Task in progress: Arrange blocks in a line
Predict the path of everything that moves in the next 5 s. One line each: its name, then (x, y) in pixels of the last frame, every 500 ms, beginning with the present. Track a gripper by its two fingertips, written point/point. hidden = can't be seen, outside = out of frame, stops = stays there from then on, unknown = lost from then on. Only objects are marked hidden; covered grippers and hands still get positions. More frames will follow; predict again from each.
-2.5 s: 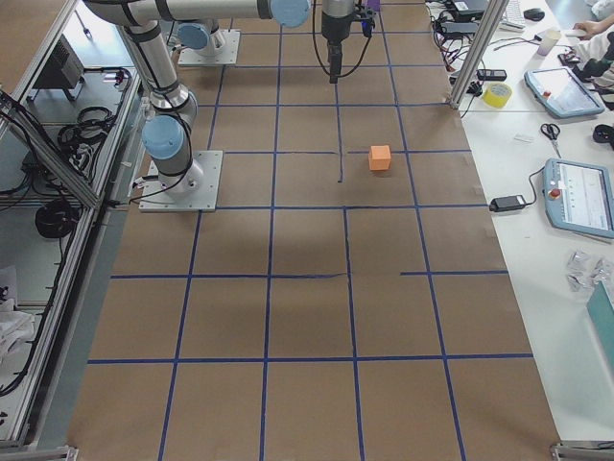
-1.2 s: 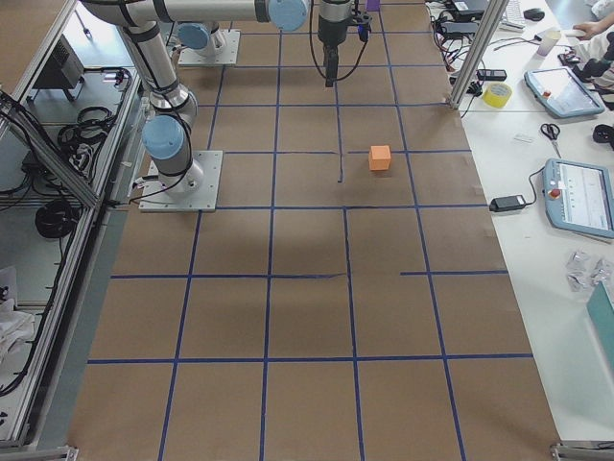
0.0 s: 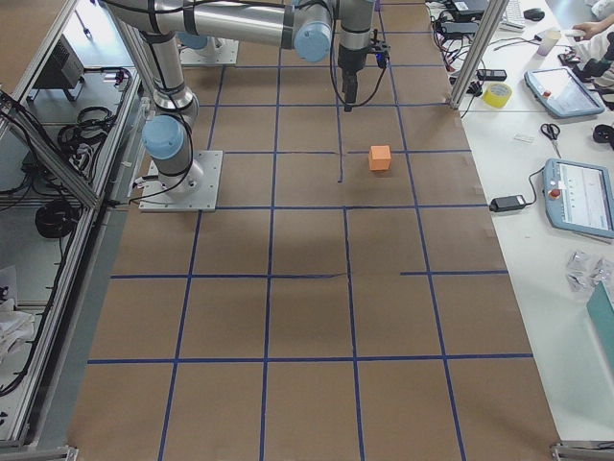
orange block: (380, 158) (380, 158) (380, 158) (381, 155) (384, 150) (386, 144) (380, 126) (371, 105) (366, 90) stops
robot's left gripper: outside outside outside outside outside outside outside outside outside outside outside/(349, 3)
robot's right gripper: (341, 90)/(343, 107) (371, 110)/(374, 128) (384, 130)/(386, 149) (383, 143)/(385, 162) (381, 151)/(382, 166) (386, 146)/(387, 158) (388, 113)/(389, 124) (374, 88)/(375, 99) (368, 86)/(369, 96) (368, 74)/(368, 89) (368, 56)/(369, 73)

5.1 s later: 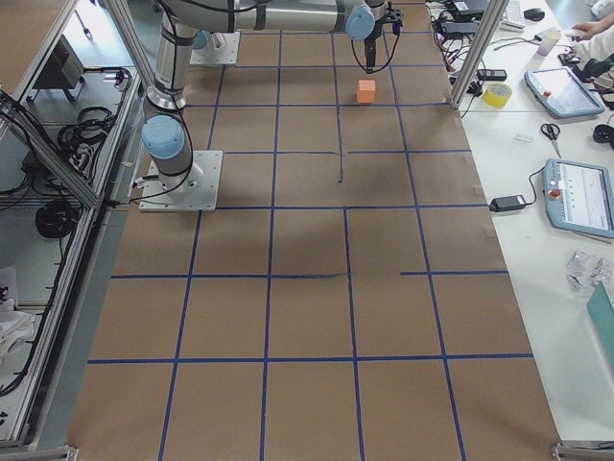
orange block: (366, 91) (366, 91) (366, 91) (366, 91) (366, 91) (366, 91) (366, 91) (367, 67) (369, 31) (371, 3) hidden
robot's left gripper: outside/(352, 9) (364, 30)/(368, 42) (372, 50)/(375, 64) (375, 62)/(377, 76) (371, 74)/(373, 89) (370, 82)/(370, 95) (369, 85)/(369, 97) (372, 77)/(372, 85) (375, 41)/(377, 47) (371, 6)/(372, 12) outside
robot's right gripper: (368, 57)/(369, 73) (356, 62)/(358, 80) (350, 68)/(351, 85) (348, 69)/(349, 85) (342, 61)/(345, 79) (343, 63)/(346, 81) (340, 63)/(343, 82) stops

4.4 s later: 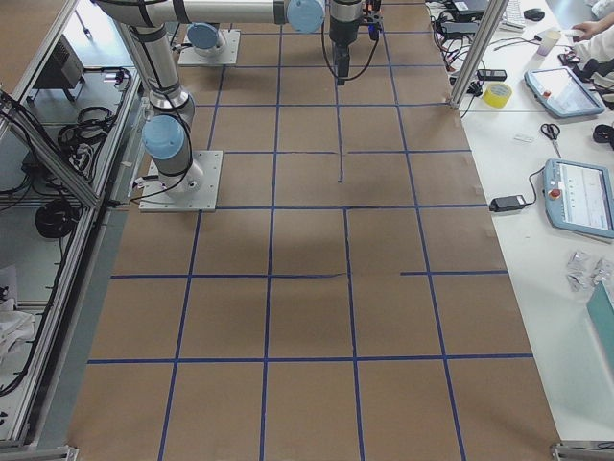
robot's left gripper: (372, 12)/(374, 18) outside outside outside outside/(358, 0) outside/(358, 4) (357, 2)/(358, 6) outside/(357, 8) outside/(357, 6) outside/(359, 5) outside

